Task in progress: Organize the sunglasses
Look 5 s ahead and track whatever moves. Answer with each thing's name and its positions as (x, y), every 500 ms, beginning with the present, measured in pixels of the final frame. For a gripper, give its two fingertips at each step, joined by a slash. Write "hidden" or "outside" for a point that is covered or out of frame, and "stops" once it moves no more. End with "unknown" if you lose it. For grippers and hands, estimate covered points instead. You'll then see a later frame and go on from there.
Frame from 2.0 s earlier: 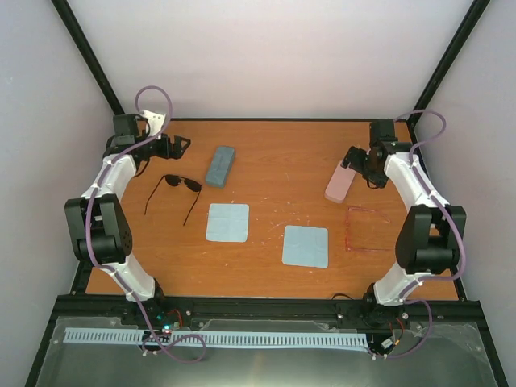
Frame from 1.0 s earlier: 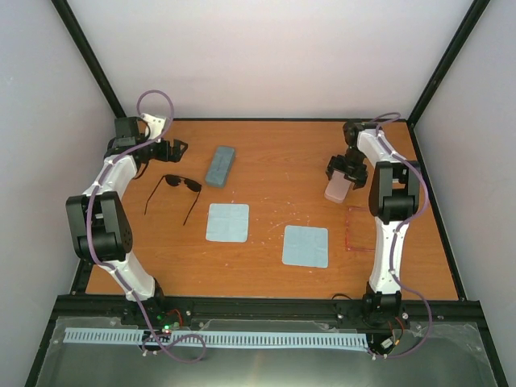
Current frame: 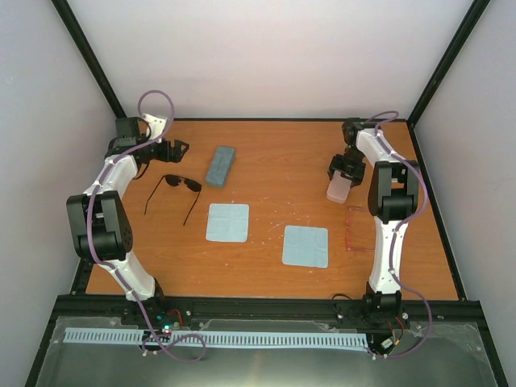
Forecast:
pink glasses case: (342, 182) (296, 157) (303, 160) (310, 189) (309, 190) (309, 190) (307, 190) (296, 185) stops
left gripper: (189, 145)/(188, 148) (224, 144)/(221, 148) (231, 151)/(227, 154) (231, 161)/(228, 164) (230, 166)/(227, 168) (230, 168)/(227, 169) (230, 171)/(226, 172) (229, 173)/(226, 175) (228, 175)/(225, 177) (227, 178)/(224, 180) (227, 182)/(223, 183)
right gripper: (329, 175)/(352, 185) (291, 156)/(302, 162) (294, 159)/(314, 164) (297, 187)/(321, 190) (296, 190)/(321, 193) (314, 192)/(327, 199) (316, 195)/(325, 204) (292, 195)/(300, 200) (272, 183)/(288, 179) (279, 186)/(293, 181) (286, 189)/(298, 183)

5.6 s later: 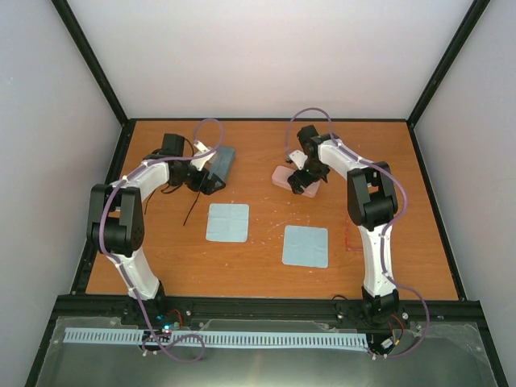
pink glasses case: (296, 181) (295, 182) (295, 182) (295, 182) (285, 178) (263, 168) (256, 159) (257, 162) (259, 167) (260, 172) (259, 171)
left gripper: (226, 185)/(223, 186) (227, 185)/(224, 186) (228, 186)/(225, 187) (228, 186)/(225, 187) (233, 181)/(230, 182) (243, 170)/(240, 172) (247, 167)/(245, 168) (248, 167)/(245, 169) (249, 173)/(246, 174) (249, 180)/(245, 182) (248, 184)/(244, 186)
right gripper: (295, 193)/(305, 185) (291, 197)/(303, 187) (291, 196)/(304, 187) (292, 196)/(304, 186) (283, 191)/(295, 185) (262, 179)/(275, 178) (256, 169)/(270, 171) (257, 171)/(271, 173) (258, 175)/(273, 178) (258, 178)/(274, 182) (256, 180)/(272, 184)

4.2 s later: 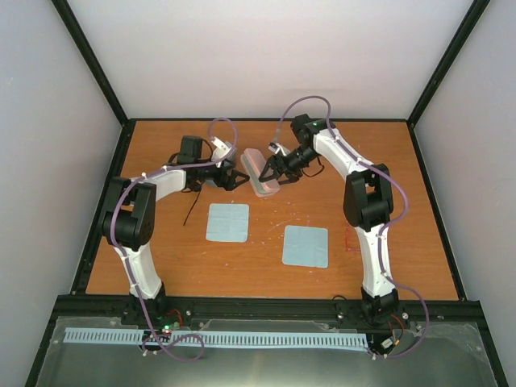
pink glasses case: (260, 173) (260, 172) (258, 171) (259, 172) (256, 167) (253, 167) (254, 170) (257, 178) (275, 181) (281, 181) (288, 180)
left gripper: (250, 178)/(247, 180) (248, 182)/(244, 184) (248, 186)/(244, 188) (241, 169)/(238, 170) (247, 167)/(245, 169) (250, 173)/(247, 174) (251, 180)/(248, 181) (251, 181)/(248, 182) (248, 177)/(245, 179) stops
right gripper: (259, 180)/(274, 183) (258, 177)/(273, 181) (254, 182)/(271, 187) (255, 184)/(272, 185) (253, 180)/(269, 181) (251, 178)/(266, 181) (255, 177)/(269, 182) (260, 182)/(273, 188) (278, 183)/(289, 192) (283, 183)/(294, 193) (286, 182)/(306, 193)

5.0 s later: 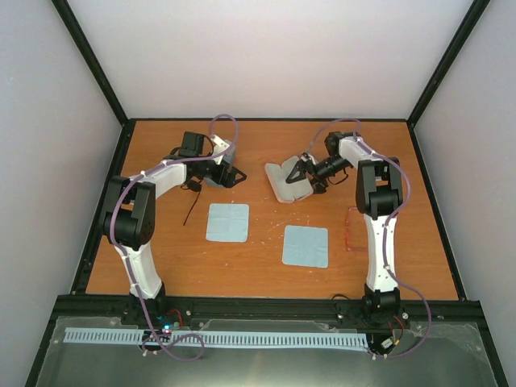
pink glasses case: (289, 180) (284, 181) (286, 153) (285, 145) (273, 178) (280, 182) (280, 178) stops
left gripper: (247, 177)/(244, 178) (247, 177)/(244, 179) (246, 178)/(242, 180) (239, 172)/(236, 174) (235, 172)/(232, 174) (234, 175)/(231, 176) (233, 176)/(230, 177) (233, 176)/(230, 177) (236, 179)/(233, 180) (257, 194)/(254, 195) (279, 210)/(276, 211)
right gripper: (286, 181)/(306, 193) (291, 190)/(304, 191) (297, 163)/(306, 163) (298, 157)/(306, 156) (287, 178)/(296, 179) (292, 179)/(297, 177) (291, 176)/(296, 174) (289, 173)/(295, 171) (296, 169)/(302, 169) (306, 197)/(313, 197) (313, 227)/(321, 227)

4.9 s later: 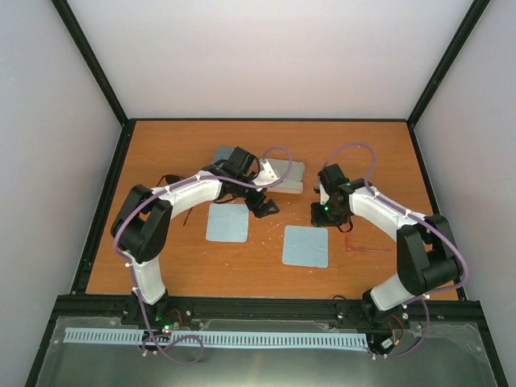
light blue cleaning cloth: (306, 246) (306, 246) (306, 246) (306, 246) (306, 246) (306, 246) (306, 246) (306, 246) (305, 245) (303, 242) (302, 228)
left gripper: (279, 210)/(276, 211) (279, 209)/(276, 210) (279, 209)/(276, 210) (279, 209)/(276, 210) (280, 209)/(276, 210) (284, 214)/(280, 215) (288, 225)/(284, 226) (291, 233)/(287, 233) (292, 232)/(289, 233) (292, 230)/(289, 231) (289, 219)/(286, 219)
right gripper: (313, 226)/(321, 226) (315, 235)/(323, 233) (319, 230)/(327, 229) (321, 232)/(327, 231) (321, 234)/(325, 233) (321, 235)/(325, 234) (321, 235)/(325, 234) (321, 235)/(325, 234) (320, 234)/(324, 233) (319, 232)/(323, 231) (314, 217)/(318, 217)

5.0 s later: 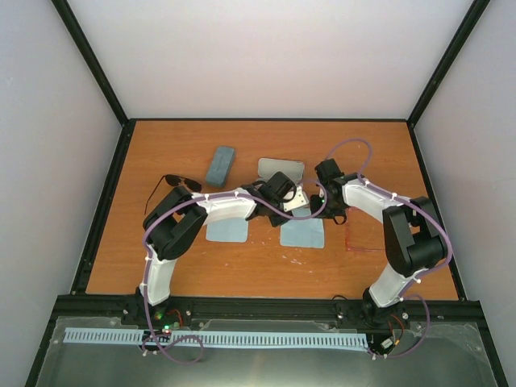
light blue cleaning cloth: (302, 228) (301, 230) (301, 234) (301, 237) (301, 241) stops
left gripper: (289, 219)/(286, 219) (286, 224)/(283, 225) (286, 232)/(282, 233) (284, 237)/(281, 238) (283, 242)/(280, 243) (281, 246)/(278, 247) stops
right gripper: (314, 217)/(318, 217) (314, 225)/(318, 225) (316, 232)/(320, 232) (316, 236)/(320, 237) (317, 241)/(321, 241) (317, 241)/(321, 242) (316, 236)/(321, 238) (314, 235)/(318, 237) (313, 240)/(318, 242) (313, 244)/(317, 245) (312, 246)/(317, 248)

